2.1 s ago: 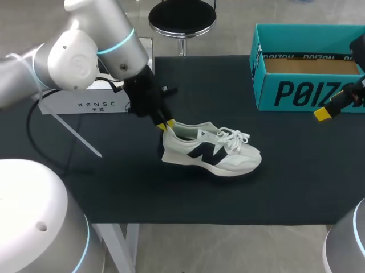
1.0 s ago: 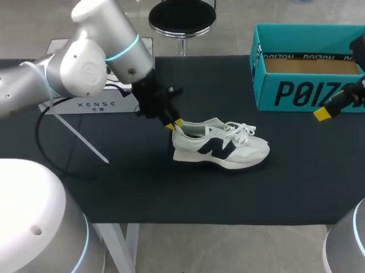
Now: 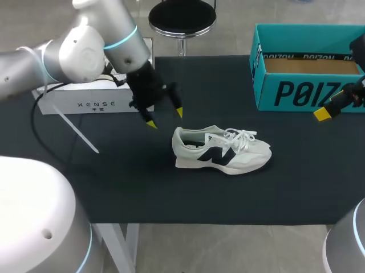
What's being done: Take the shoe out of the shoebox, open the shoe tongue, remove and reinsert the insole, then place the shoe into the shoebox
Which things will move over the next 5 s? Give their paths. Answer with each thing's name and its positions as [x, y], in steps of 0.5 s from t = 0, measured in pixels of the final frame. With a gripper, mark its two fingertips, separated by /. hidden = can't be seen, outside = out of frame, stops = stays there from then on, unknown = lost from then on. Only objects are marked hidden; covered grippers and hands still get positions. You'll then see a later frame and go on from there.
robot's left gripper: [178, 116]/[157, 126] [140, 95]/[115, 108] [136, 93]/[111, 102] [136, 92]/[111, 102] [119, 113]/[97, 127] [115, 135]/[96, 153] [122, 140]/[104, 160] [125, 136]/[110, 157] [132, 145]/[121, 169] [145, 143]/[138, 166] [161, 136]/[155, 158]

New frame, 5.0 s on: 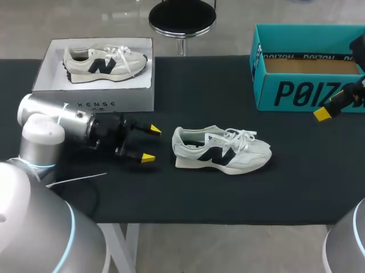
robot's left gripper: [160, 136]/[154, 158] [174, 139]/[167, 160] [181, 141]/[175, 162] [184, 143]/[179, 164] [185, 146]/[181, 166] stops
robot's right gripper: [317, 117]/[331, 104] [317, 117]/[331, 104] [317, 117]/[331, 104] [317, 117]/[331, 104] [317, 117]/[331, 104] [317, 117]/[331, 104] [316, 116]/[331, 104] [239, 127]/[267, 122] [214, 122]/[243, 116] [202, 138]/[234, 135] [182, 139]/[214, 138]

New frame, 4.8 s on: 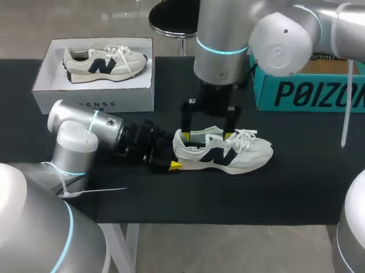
robot's right gripper: [189, 139]/[221, 139] [182, 139]/[214, 136] [190, 137]/[221, 133] [194, 137]/[224, 133] [192, 142]/[221, 138] [196, 144]/[224, 140] [203, 147]/[221, 144] [215, 145]/[217, 144] [212, 141]/[225, 139] [202, 139]/[229, 133] [204, 143]/[222, 139]

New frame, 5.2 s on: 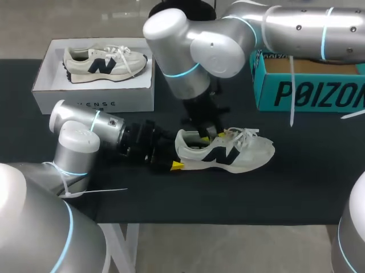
robot's right gripper: [210, 142]/[220, 140] [221, 133]/[222, 133] [235, 121]/[236, 121] [255, 124]/[256, 124] [248, 119]/[264, 122] [234, 108]/[264, 113] [198, 121]/[225, 118] [197, 122]/[217, 116] [190, 132]/[202, 120] [196, 134]/[197, 119] [200, 137]/[201, 125]

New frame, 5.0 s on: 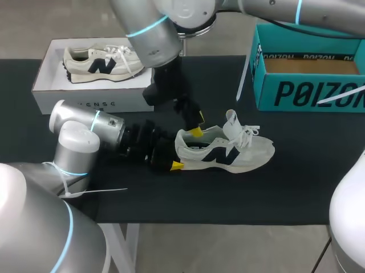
robot's right gripper: [200, 137]/[201, 125] [205, 125]/[205, 125] [210, 124]/[210, 124] [209, 137]/[209, 137] [215, 140]/[215, 140] [219, 137]/[219, 137] [216, 142]/[216, 142] [217, 150]/[215, 141] [216, 157]/[215, 148] [213, 155]/[213, 154] [214, 155]/[214, 154]

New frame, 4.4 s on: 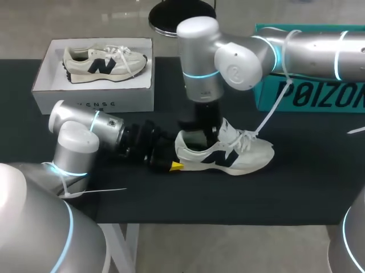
white sneaker with black logo: [224, 151] [224, 151] [224, 151] [224, 151] [224, 150] [223, 149] [220, 144] [221, 146] [224, 150] stops
black insole: [224, 155] [224, 152] [224, 150] [223, 147] [217, 142] [212, 137] [202, 125] [198, 113] [191, 100] [190, 93] [189, 86]
robot's right gripper: [213, 156]/[213, 153] [214, 155]/[214, 154] [218, 152]/[218, 151] [223, 142]/[223, 141] [223, 134]/[223, 133] [210, 131]/[210, 130] [201, 115]/[201, 115] [199, 106]/[199, 105] [188, 90]/[188, 89] [183, 77]/[183, 76] [183, 77]/[183, 76]

